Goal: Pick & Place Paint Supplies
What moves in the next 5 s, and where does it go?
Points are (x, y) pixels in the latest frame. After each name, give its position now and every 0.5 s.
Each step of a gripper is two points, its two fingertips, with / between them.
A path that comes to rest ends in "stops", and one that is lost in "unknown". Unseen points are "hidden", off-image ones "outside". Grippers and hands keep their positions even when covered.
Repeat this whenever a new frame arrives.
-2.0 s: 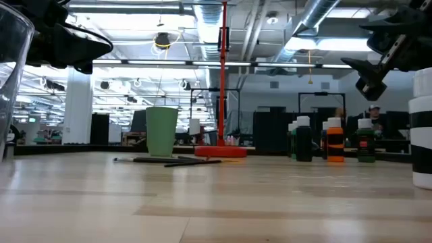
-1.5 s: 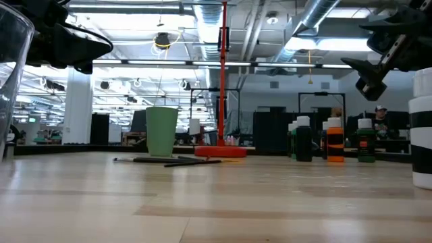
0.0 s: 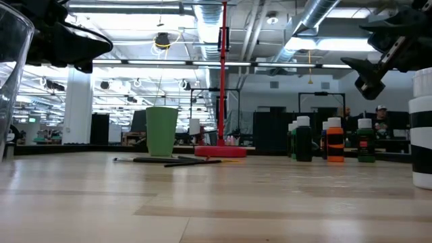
robot's right gripper: (359, 31)/(342, 61) (355, 28)/(342, 60) (337, 40)/(332, 68) (333, 16)/(328, 44) (272, 25)/(282, 50) (238, 63)/(262, 77) (223, 121)/(252, 128) (218, 150)/(245, 157) (221, 149)/(245, 155) (217, 162)/(241, 169) (232, 167)/(240, 169)

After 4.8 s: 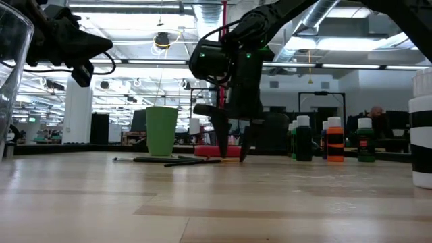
thin black paintbrush with orange tip: (201, 163) (207, 163) (213, 156) (180, 82) (165, 68) (170, 80) (164, 97) (159, 115) (155, 122) stops
robot's right gripper: (226, 166)/(241, 169) (236, 168)/(241, 169) (236, 145)/(236, 145) (189, 50)/(189, 50) (176, 32)/(176, 32) (174, 51)/(174, 51) (166, 68)/(166, 68) (165, 69)/(167, 70) (190, 26)/(198, 31) (215, 89)/(228, 93) (205, 134)/(224, 137)

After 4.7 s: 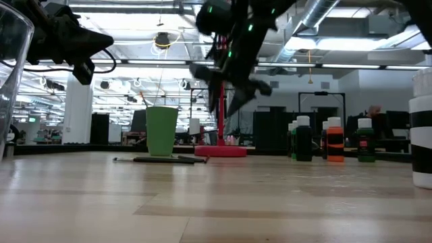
paintbrush with reddish fan bristles: (207, 159) (207, 159) (207, 159) (207, 159) (207, 159) (206, 152) (203, 128) (187, 72) (169, 60) (163, 72) (162, 74)
robot's right gripper: (210, 115)/(227, 118) (201, 137)/(220, 140) (198, 143)/(218, 147) (194, 146)/(213, 151) (198, 157)/(211, 160) (206, 159)/(206, 159) (200, 124)/(200, 124) (174, 41)/(174, 41) (171, 44)/(171, 44) (162, 45)/(162, 45) (159, 52)/(159, 52)

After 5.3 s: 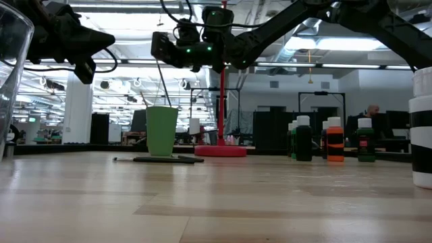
paintbrush with reddish fan bristles: (163, 79) (156, 86) (152, 92) (154, 116) (155, 122) stops
black paintbrush with brown bristles: (190, 159) (190, 159) (190, 159) (190, 159) (190, 159) (190, 159) (190, 159) (195, 158) (203, 157) stops
robot's left gripper: (114, 39)/(114, 39) (114, 38)/(114, 38) (114, 37)/(114, 37) (114, 36)/(114, 36) (114, 36)/(114, 36) (114, 36)/(114, 36) (114, 35)/(114, 35) (114, 34)/(114, 34) (114, 33)/(114, 33) stops
robot's right gripper: (157, 55)/(157, 55) (154, 59)/(154, 59) (151, 65)/(152, 65) (148, 55)/(155, 58) (179, 59)/(188, 65) (169, 124)/(185, 128) (166, 145)/(182, 147) (172, 158)/(183, 159) (184, 154)/(184, 154) (183, 97)/(183, 97) (174, 131)/(185, 133)

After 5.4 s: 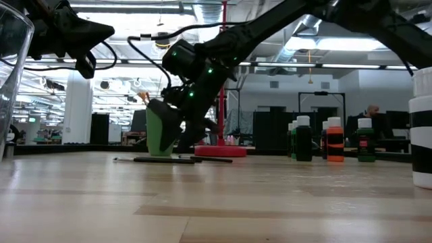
black paintbrush with brown bristles: (206, 159) (205, 159) (205, 159) (205, 157) (207, 150) (189, 95) (165, 43) (157, 63) (157, 73) (157, 84) (153, 91)
robot's right gripper: (162, 151)/(176, 153) (164, 145)/(177, 147) (168, 159)/(181, 159) (179, 163)/(182, 162) (181, 156)/(181, 156) (170, 95)/(170, 95) (155, 25)/(155, 25) (151, 40)/(151, 40) (151, 53)/(151, 53) (147, 61)/(147, 61) (145, 67)/(146, 67)

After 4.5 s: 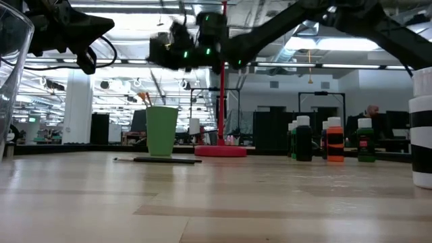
black paintbrush with brown bristles: (157, 84) (153, 91) (160, 122) (161, 122) hidden hidden hidden hidden hidden hidden hidden
slender black paintbrush: (164, 159) (164, 159) (164, 159) (164, 159) (164, 159) (164, 159) (164, 159) (165, 159) (167, 159) (165, 122) (163, 84)
robot's right gripper: (147, 61)/(147, 61) (145, 67)/(146, 67) (147, 63)/(151, 65) (148, 58)/(154, 63) (127, 112)/(140, 116) (116, 145)/(129, 146) (116, 146)/(127, 147) (121, 159)/(129, 159) (131, 165)/(131, 165) (134, 109)/(134, 109) (150, 33)/(150, 33)

